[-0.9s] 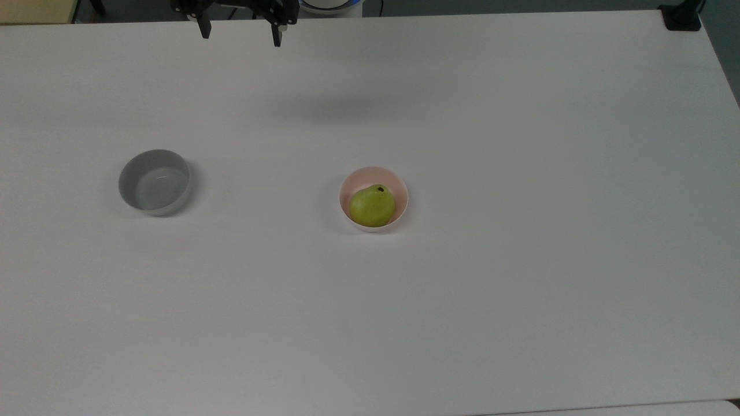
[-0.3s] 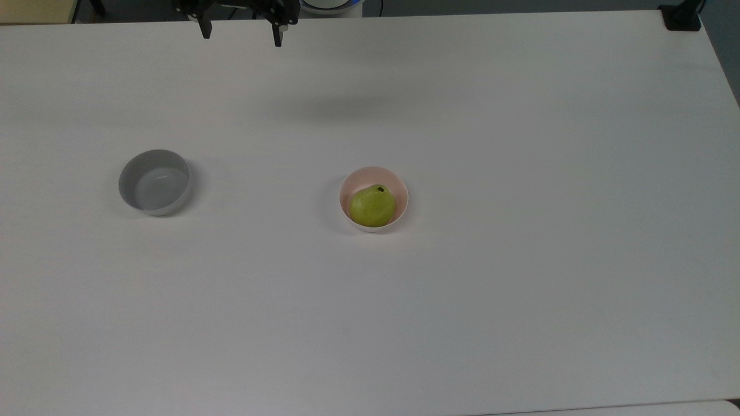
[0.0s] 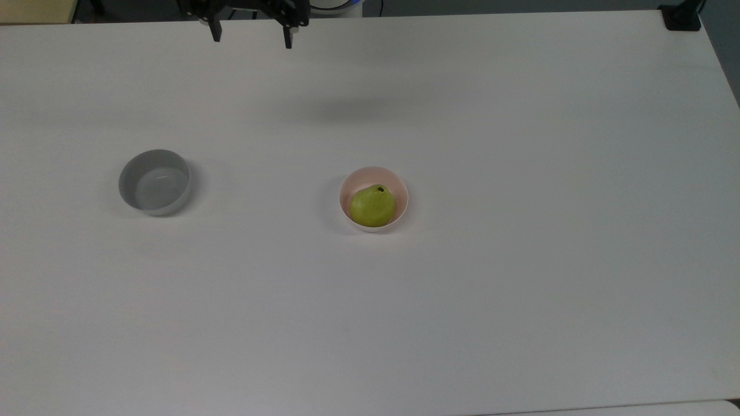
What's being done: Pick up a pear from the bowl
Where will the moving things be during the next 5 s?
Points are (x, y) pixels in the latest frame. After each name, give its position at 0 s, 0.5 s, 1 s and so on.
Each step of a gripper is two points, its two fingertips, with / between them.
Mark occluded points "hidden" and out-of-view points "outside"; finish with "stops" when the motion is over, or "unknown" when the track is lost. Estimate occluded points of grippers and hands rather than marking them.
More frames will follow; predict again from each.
green pear: (372, 206) (372, 206) (372, 206) (372, 206) (372, 206) (372, 206) (373, 206) (373, 206) (369, 185) (337, 158) (284, 153)
gripper: (223, 39)/(287, 45) (283, 69)/(344, 71) (310, 125)/(367, 126) (331, 169)/(385, 168) (349, 190)/(400, 188) (350, 197)/(400, 195) (353, 205)/(397, 203) (355, 205)/(396, 204) (349, 178)/(392, 177) (321, 141)/(368, 142) (245, 141)/(292, 145)

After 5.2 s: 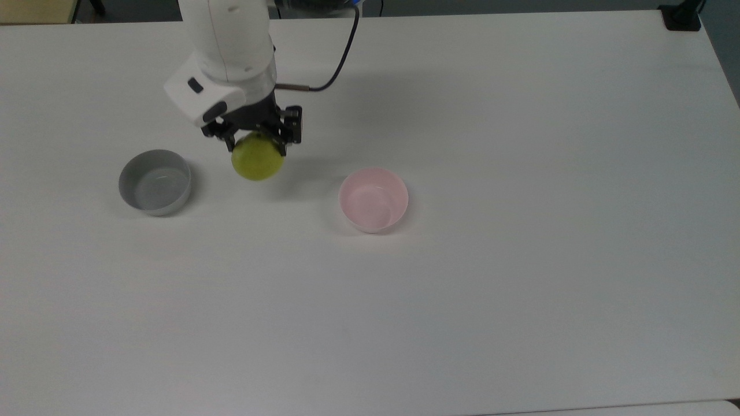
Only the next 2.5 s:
green pear: (258, 156) (256, 190) (259, 195) stops
gripper: (235, 150)/(281, 153) (236, 190)/(278, 193) (237, 192)/(281, 195) (232, 190)/(283, 194) (220, 132)/(279, 140) (243, 63)/(306, 70)

